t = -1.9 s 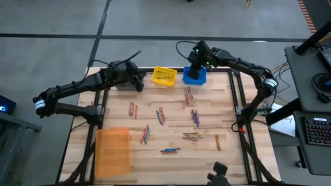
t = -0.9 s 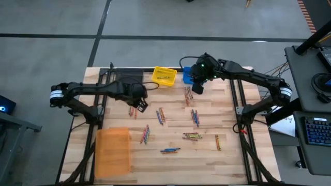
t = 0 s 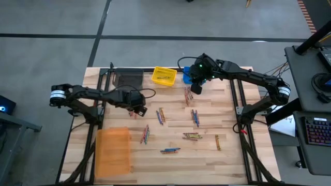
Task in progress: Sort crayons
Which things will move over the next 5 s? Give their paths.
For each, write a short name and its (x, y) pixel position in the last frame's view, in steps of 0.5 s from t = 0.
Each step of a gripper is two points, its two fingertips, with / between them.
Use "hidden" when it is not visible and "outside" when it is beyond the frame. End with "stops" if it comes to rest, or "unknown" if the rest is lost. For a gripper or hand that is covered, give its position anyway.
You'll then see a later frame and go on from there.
robot's left gripper: (135, 107)/(139, 108) (135, 106)/(139, 108) (135, 107)/(139, 108) (136, 107)/(140, 109) (140, 107)/(141, 108) (143, 108)/(143, 108) (144, 112)/(144, 112) (134, 128)/(134, 128) (120, 137)/(120, 137) (120, 135)/(121, 136) (121, 135)/(122, 138)
robot's right gripper: (189, 80)/(190, 78) (188, 80)/(189, 77) (188, 79)/(189, 77) (188, 79)/(188, 77) (188, 79)/(188, 77) (188, 79)/(188, 77) (188, 80)/(189, 78) (188, 80)/(188, 77) (186, 85)/(186, 82) stops

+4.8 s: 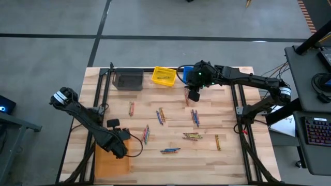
robot's left gripper: (120, 134)/(121, 137) (126, 133)/(126, 136) (142, 117)/(142, 120) (146, 101)/(146, 104) (152, 87)/(153, 90) (146, 89)/(147, 92) (148, 88)/(149, 90) (150, 86)/(151, 89) (152, 83)/(153, 85) stops
robot's right gripper: (185, 87)/(185, 84) (185, 87)/(185, 85) (184, 93)/(184, 91) (186, 102)/(187, 100) (196, 109)/(197, 107) (196, 114)/(197, 112) (186, 110)/(188, 108) (195, 116)/(196, 115) (211, 126)/(213, 124) (218, 134)/(220, 134) (218, 142)/(220, 141)

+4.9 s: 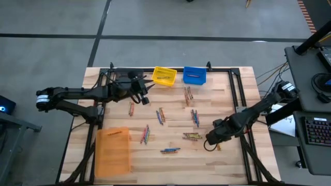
orange crayon: (217, 143) (214, 144) (212, 145) (209, 145) stops
robot's left gripper: (153, 81)/(154, 83) (154, 80)/(155, 83) (154, 80)/(155, 83) (154, 80)/(155, 83) (154, 80)/(155, 83) (154, 80)/(155, 83) (154, 80)/(155, 83) (152, 77)/(153, 80) (144, 72)/(146, 75) stops
robot's right gripper: (218, 142)/(220, 142) (219, 141)/(221, 140) (219, 139)/(221, 139) (222, 138)/(222, 138) (208, 118)/(208, 118) (190, 92)/(190, 92) (175, 79)/(175, 79) (165, 73)/(165, 73) (163, 71)/(163, 71) (162, 71)/(162, 70) (158, 71)/(158, 71)

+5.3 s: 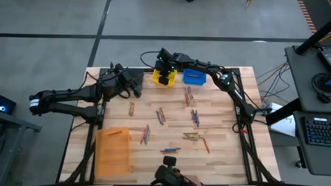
robot's left gripper: (142, 72)/(143, 74) (142, 72)/(143, 74) (142, 72)/(143, 74) (142, 72)/(143, 74) (142, 72)/(143, 75) (142, 72)/(143, 75) (145, 75)/(147, 78) (146, 76)/(148, 79) (147, 80)/(149, 82) (154, 89)/(155, 92) (159, 100)/(159, 103)
robot's right gripper: (161, 74)/(161, 74) (163, 77)/(163, 77) (162, 78)/(162, 78) (161, 78)/(162, 77) (161, 78)/(162, 76) (165, 75)/(165, 73) (172, 76)/(172, 74) (179, 89)/(179, 87) (190, 103)/(190, 101) (198, 114)/(198, 113) (191, 121)/(191, 120)

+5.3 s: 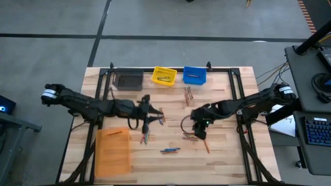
blue crayon: (172, 149) (172, 149) (172, 149) (172, 149) (172, 149) (172, 149) (172, 149) (172, 148) (172, 144) (171, 142) (171, 141)
robot's left gripper: (164, 115)/(164, 118) (172, 131)/(172, 134) (176, 136)/(176, 139) (176, 142)/(176, 144) (177, 144)/(177, 149) (178, 143)/(177, 149) (178, 143)/(178, 148) (178, 142)/(177, 147) (177, 139)/(177, 144) (174, 140)/(173, 144) (173, 140)/(173, 140)
robot's right gripper: (193, 130)/(193, 129) (196, 141)/(196, 139) (195, 139)/(195, 137) (194, 137)/(194, 135) (194, 135)/(194, 134) stops

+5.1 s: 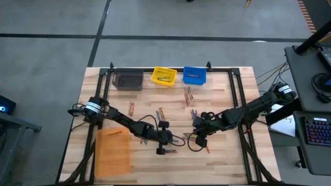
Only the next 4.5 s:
blue crayon: (171, 141) (166, 126) hidden hidden hidden hidden (133, 81) stops
robot's left gripper: (172, 139)/(172, 140) (165, 123)/(165, 123) (152, 94)/(152, 94) (134, 70)/(134, 70) (132, 74)/(132, 74) (132, 78)/(132, 78) (133, 77)/(134, 79) (133, 76)/(134, 78) (140, 66)/(141, 68) (141, 66)/(142, 68)
robot's right gripper: (193, 133)/(193, 132) (192, 132)/(193, 131) (190, 123)/(190, 121) (190, 94)/(191, 93) (190, 92)/(191, 91) (189, 83)/(190, 81) (189, 83)/(189, 81) (194, 65)/(195, 63) (194, 64)/(195, 63) (191, 65)/(192, 64)

